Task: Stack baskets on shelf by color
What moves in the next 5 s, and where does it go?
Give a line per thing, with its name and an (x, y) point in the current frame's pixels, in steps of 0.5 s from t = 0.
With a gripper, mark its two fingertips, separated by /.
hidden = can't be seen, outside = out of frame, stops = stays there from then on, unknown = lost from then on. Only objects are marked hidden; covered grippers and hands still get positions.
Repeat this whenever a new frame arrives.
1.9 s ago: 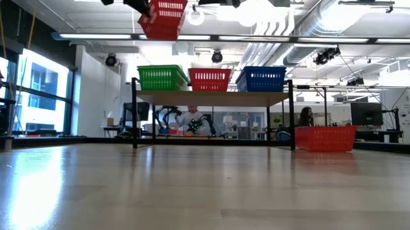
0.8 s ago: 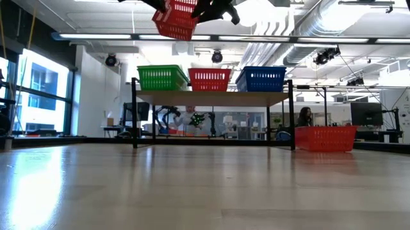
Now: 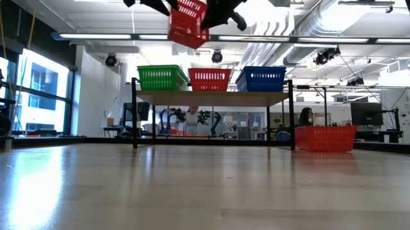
red plastic basket: (189, 23) (197, 19) (210, 21) (211, 35) (211, 49) (212, 58) (213, 60) (213, 61) (214, 61) (214, 62) (214, 72)
left gripper: (169, 15)/(178, 10) (165, 9)/(175, 3) outside outside outside (151, 6)/(158, 3) stops
right gripper: (201, 28)/(202, 29) (209, 23)/(211, 24) (224, 25)/(227, 25) (225, 37)/(228, 38) (227, 49)/(229, 50) (228, 57)/(230, 59) (229, 59)/(231, 61) (230, 61)/(232, 63) (230, 61)/(232, 63) (230, 60)/(232, 62) (226, 62)/(232, 65)

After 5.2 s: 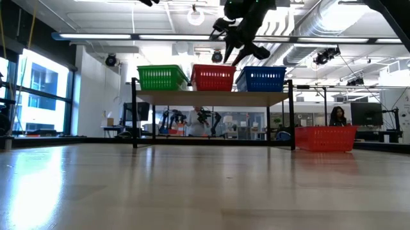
left gripper: (151, 6)/(158, 3) (149, 8)/(157, 5) (147, 10)/(155, 8) (145, 13)/(152, 11) (144, 14)/(152, 11) (144, 14)/(151, 12) (144, 15)/(152, 11) (142, 17)/(149, 13) (142, 18)/(149, 13) (112, 22)/(123, 14) (88, 25)/(102, 15)
right gripper: (224, 63)/(232, 66) (219, 46)/(226, 53) (207, 53)/(214, 59) (192, 68)/(200, 73) (186, 57)/(194, 63) (195, 35)/(203, 41) (225, 31)/(233, 36) (236, 20)/(243, 26) (286, 33)/(294, 36) (294, 38)/(302, 42) (300, 41)/(307, 46)

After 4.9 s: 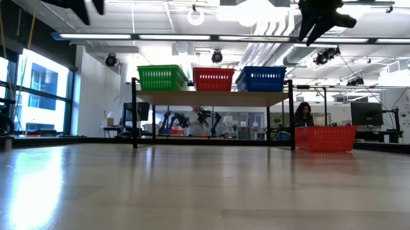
blue plastic basket: hidden hidden hidden hidden hidden hidden (31, 103) (85, 65) (128, 53) (154, 47) (171, 45)
left gripper: (88, 25)/(102, 15) outside outside outside outside outside outside (62, 53)/(66, 52) (114, 47)/(117, 46) (140, 44)/(143, 43) (156, 43)/(159, 42)
right gripper: (300, 42)/(307, 46) (300, 41)/(307, 45) (299, 40)/(306, 45) (299, 39)/(306, 44) (298, 39)/(306, 44) (297, 36)/(304, 41) (283, 16)/(288, 21) (253, 0)/(259, 6) (226, 9)/(236, 23) (205, 20)/(218, 40) (196, 26)/(209, 44)

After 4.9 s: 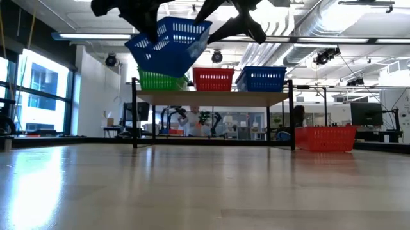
blue plastic basket: (169, 46) (181, 42) (183, 45) (186, 45) (197, 46) (213, 31) (232, 15) (248, 27) (259, 45) (259, 50) (259, 55)
left gripper: (154, 44)/(156, 43) (166, 40)/(168, 39) (167, 41)/(169, 40) (159, 43)/(173, 43) (159, 36)/(171, 34) (156, 25)/(165, 23) (154, 26)/(162, 26) (150, 36)/(159, 37) (146, 44)/(154, 47) (144, 48)/(152, 50) (142, 51)/(150, 54)
right gripper: (195, 24)/(208, 43) (203, 36)/(213, 49) (209, 45)/(211, 47) (209, 45)/(211, 47) (218, 51)/(220, 51) (226, 32)/(228, 33) (243, 13)/(245, 14) (257, 22)/(259, 24) (264, 37)/(266, 38) (262, 41)/(264, 43) (260, 45)/(263, 47)

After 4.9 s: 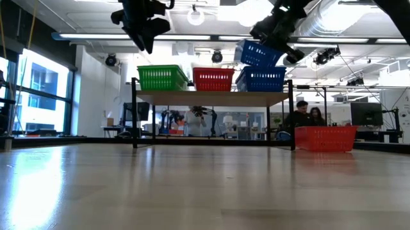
blue plastic basket: (259, 55) (259, 56) (261, 61) (263, 65) (263, 65) (262, 66) (261, 67) (260, 76) stops
right gripper: (260, 45)/(263, 47) (260, 45)/(263, 47) (261, 51)/(264, 53) (263, 55)/(265, 56) (263, 55)/(265, 56) (263, 56)/(265, 57) (262, 57)/(266, 58) (267, 63)/(277, 65) (263, 47)/(269, 53) (260, 33)/(266, 40) (286, 33)/(294, 39)

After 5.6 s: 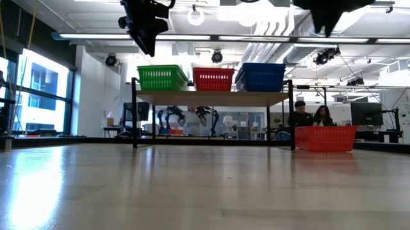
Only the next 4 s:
left gripper: (146, 54)/(152, 57) (152, 53)/(158, 55) (152, 52)/(158, 54) (153, 53)/(159, 54) (154, 54)/(161, 54) (157, 53)/(164, 52) (158, 51)/(165, 49) (158, 51)/(165, 49) (160, 50)/(168, 46)
right gripper: (317, 33)/(327, 37) (370, 33)/(384, 38) outside outside outside outside outside outside outside

